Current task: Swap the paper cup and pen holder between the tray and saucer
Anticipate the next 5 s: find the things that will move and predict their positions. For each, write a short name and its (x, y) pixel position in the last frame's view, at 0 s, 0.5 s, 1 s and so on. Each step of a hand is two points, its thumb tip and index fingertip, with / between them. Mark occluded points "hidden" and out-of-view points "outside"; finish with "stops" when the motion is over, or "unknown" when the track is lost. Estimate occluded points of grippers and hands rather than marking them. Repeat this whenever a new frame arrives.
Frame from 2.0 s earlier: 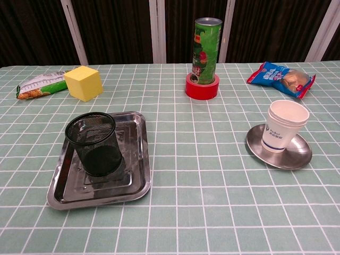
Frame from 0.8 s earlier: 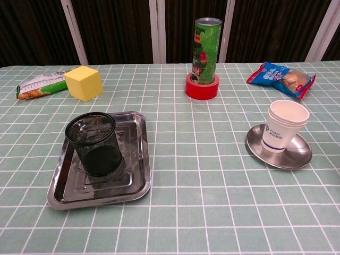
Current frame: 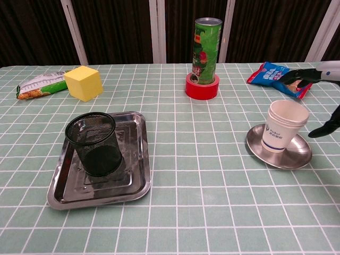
white paper cup stack: (284, 126) (282, 128) (269, 122) (236, 111) (209, 93) (201, 102) (202, 108) stops
left robot hand: outside outside outside outside outside outside outside outside (0, 122)/(27, 72) (56, 137)/(91, 89) (79, 156)/(117, 109)
right robot hand: (309, 135)/(279, 81) (290, 138)/(265, 95) (270, 127)/(255, 96) (233, 114)/(223, 86) (203, 92)/(200, 69) (197, 103)/(192, 77) (206, 118)/(196, 73) outside outside outside outside

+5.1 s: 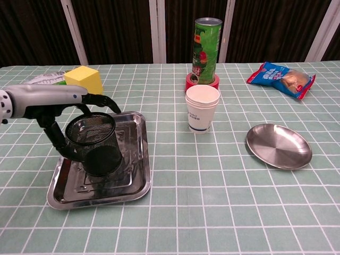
black mesh pen holder: (95, 144) (95, 144) (114, 131) (160, 127) (201, 151) (211, 156) stops
left robot hand: (82, 160)/(120, 113) (92, 152)/(120, 118) (113, 137)/(137, 106) (159, 134)/(184, 99) (205, 162)/(226, 128) (202, 153)/(228, 110) (194, 106)/(218, 60) (190, 105)/(206, 71) (203, 119)/(217, 87) (208, 121)/(222, 94) (208, 108)/(216, 90)

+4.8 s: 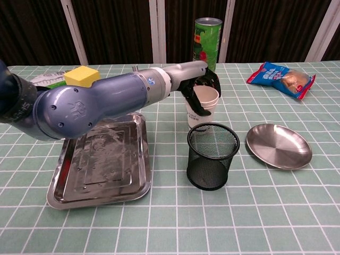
white paper cup stack: (201, 108) (192, 97) (141, 85) (107, 116) (101, 128) stops
left robot hand: (210, 114)/(220, 96) (203, 99)/(210, 80) (150, 86)/(162, 67) (113, 117)/(127, 102) (104, 137)/(129, 110) (44, 117)/(72, 71) outside outside outside outside outside
right robot hand: outside outside outside outside outside outside outside (304, 158)/(262, 92) (254, 168)/(214, 105) (227, 165)/(195, 113) (226, 163)/(199, 122)

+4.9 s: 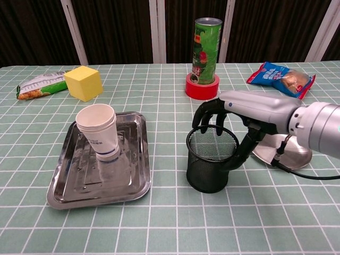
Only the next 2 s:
black mesh pen holder: (210, 158) (239, 133) (272, 112) (292, 120) (291, 129)
right robot hand: (220, 168)/(193, 127) (248, 141)/(223, 102) (279, 118)/(258, 82) (300, 125)/(279, 91) (302, 133)/(276, 82)

